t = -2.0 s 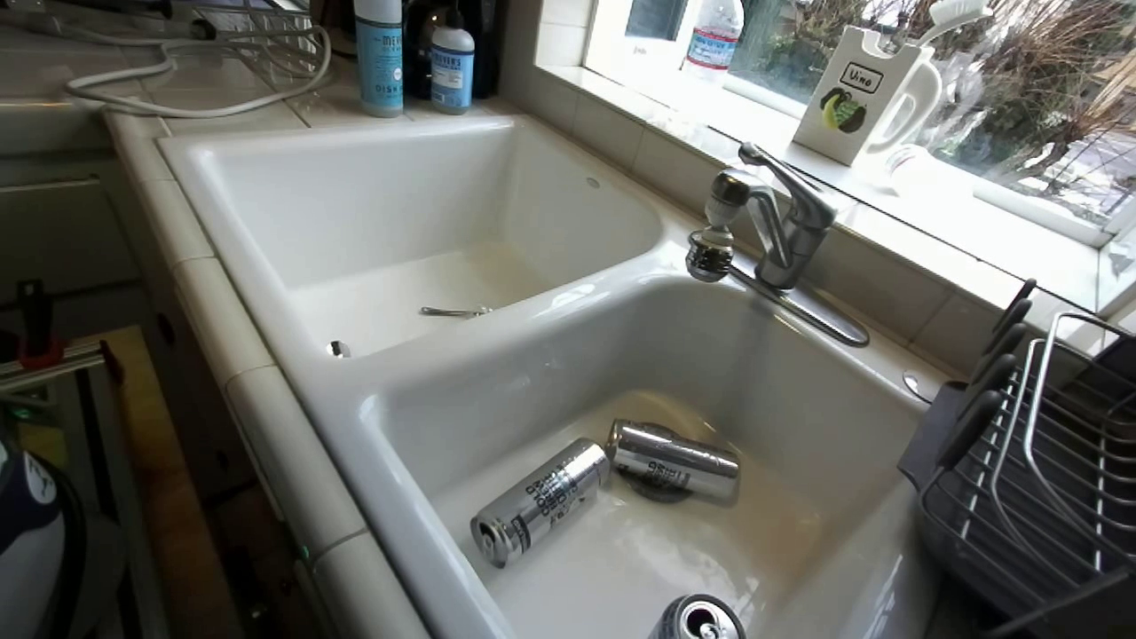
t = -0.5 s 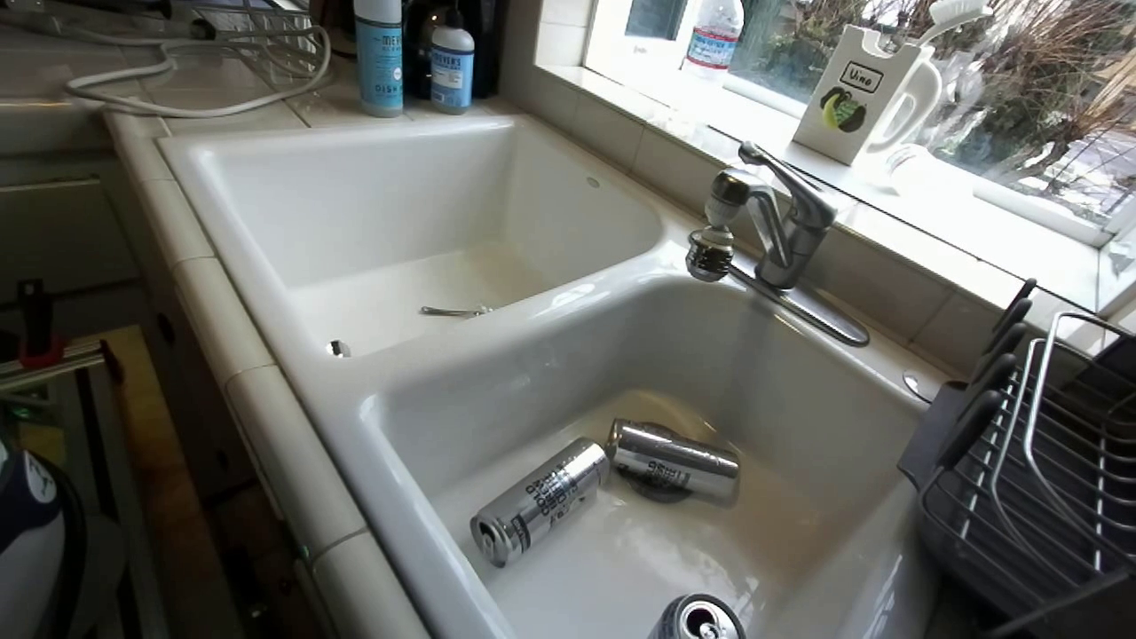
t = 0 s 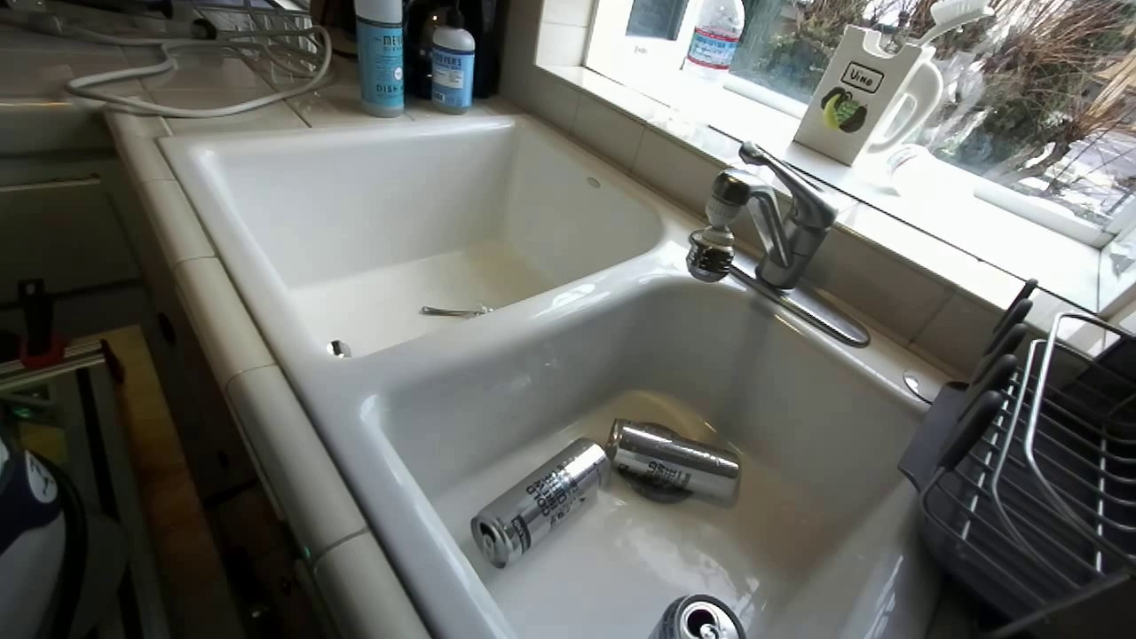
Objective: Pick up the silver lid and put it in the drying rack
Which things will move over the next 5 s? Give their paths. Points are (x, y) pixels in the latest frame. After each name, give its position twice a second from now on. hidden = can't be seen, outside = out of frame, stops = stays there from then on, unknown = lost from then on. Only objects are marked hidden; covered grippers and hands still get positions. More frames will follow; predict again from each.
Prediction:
silver-rimmed glass lid: hidden (1132, 376) (1131, 373) hidden (1129, 369) (1114, 395) (1112, 385) (1115, 375) (1115, 378) (1113, 385) (1112, 392)

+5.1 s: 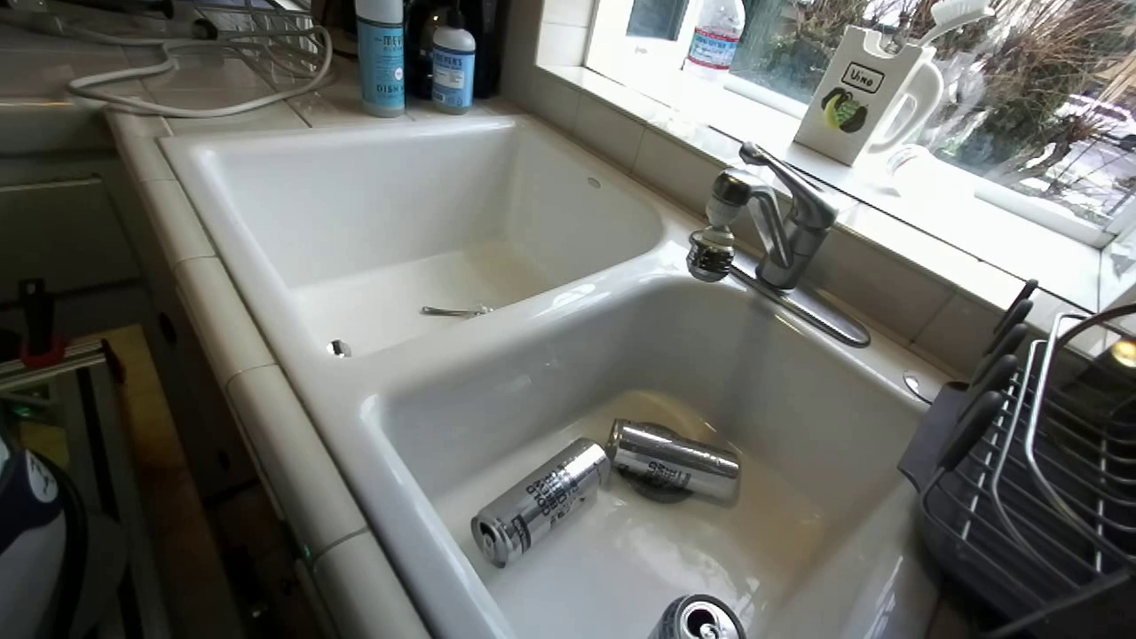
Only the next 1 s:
silver-rimmed glass lid: (1111, 394) (1109, 406) (1106, 417)

